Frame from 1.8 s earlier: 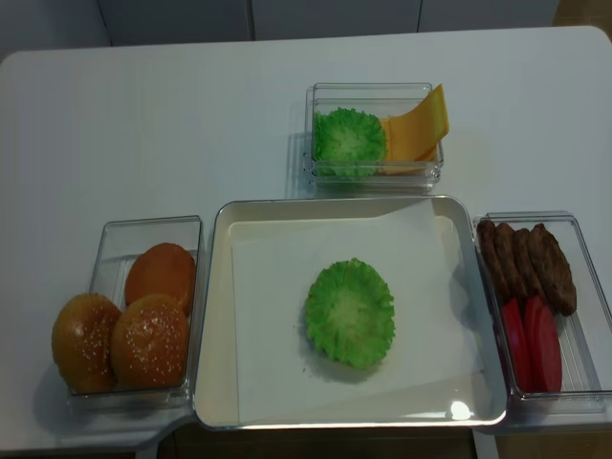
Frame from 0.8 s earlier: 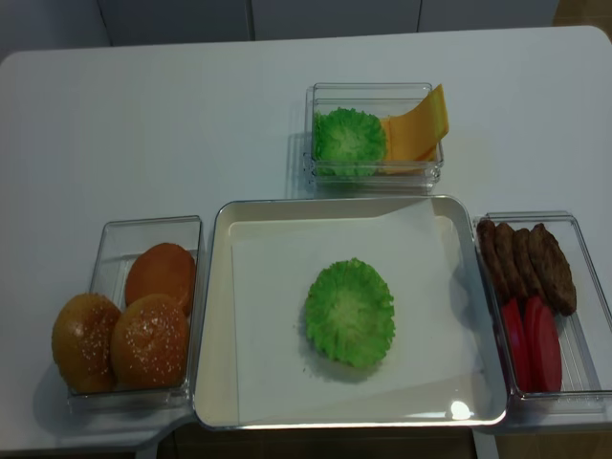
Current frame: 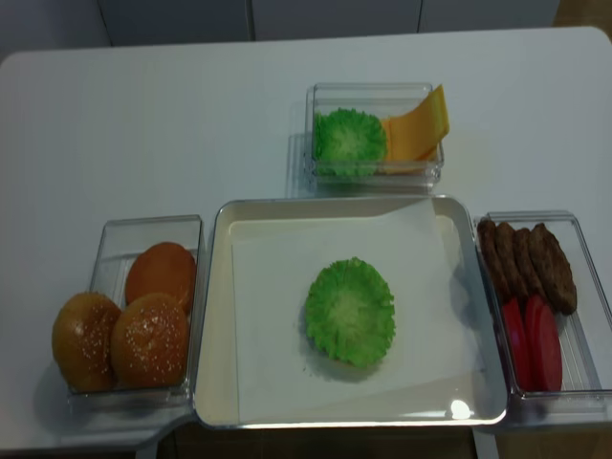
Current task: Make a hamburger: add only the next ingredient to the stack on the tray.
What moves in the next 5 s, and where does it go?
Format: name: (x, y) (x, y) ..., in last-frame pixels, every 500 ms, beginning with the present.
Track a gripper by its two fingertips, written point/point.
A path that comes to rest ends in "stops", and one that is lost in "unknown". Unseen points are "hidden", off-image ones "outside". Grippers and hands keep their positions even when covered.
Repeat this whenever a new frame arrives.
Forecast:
black robot gripper: outside outside outside (509, 347)/(541, 339) (507, 345)/(537, 338) (507, 342)/(535, 336) (508, 344)/(534, 337) (509, 346)/(530, 340) (512, 344)/(527, 339) (512, 341)/(530, 336) (506, 346)/(534, 339)

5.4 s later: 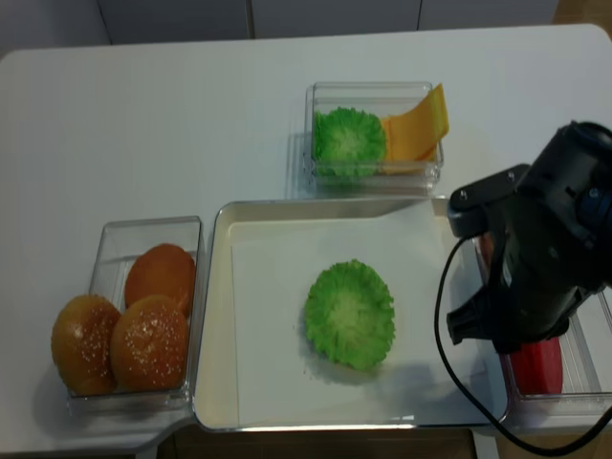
red tomato slice: (516, 343) (518, 344) (517, 345) (517, 346) (518, 342) (516, 326) (512, 302) (492, 275) (438, 270) (395, 272) (380, 275)
black robot gripper: (505, 350)/(532, 343) (509, 348)/(529, 342) (511, 346)/(526, 342) (515, 344)/(526, 340) (519, 337)/(531, 333) (520, 316)/(531, 313) (516, 288)/(527, 284) (497, 259)/(509, 255) (441, 255)/(452, 251) (395, 260)/(407, 256) (380, 264)/(392, 260)

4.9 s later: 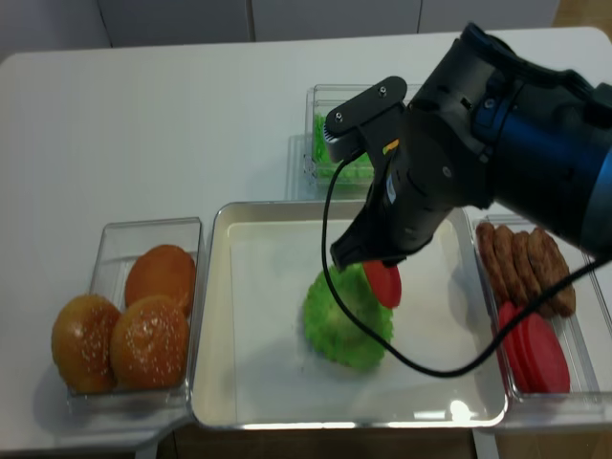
red tomato slice: (382, 274) (375, 280) (373, 284) (373, 290) (365, 299) (350, 310) (344, 314) stops
black robot gripper: (382, 263)/(393, 259) (373, 269)/(384, 265) (371, 273)/(382, 269) (368, 280)/(380, 276) (364, 283)/(386, 275) (359, 278)/(400, 266) (435, 237)/(486, 231) (552, 269)/(584, 266) outside outside outside

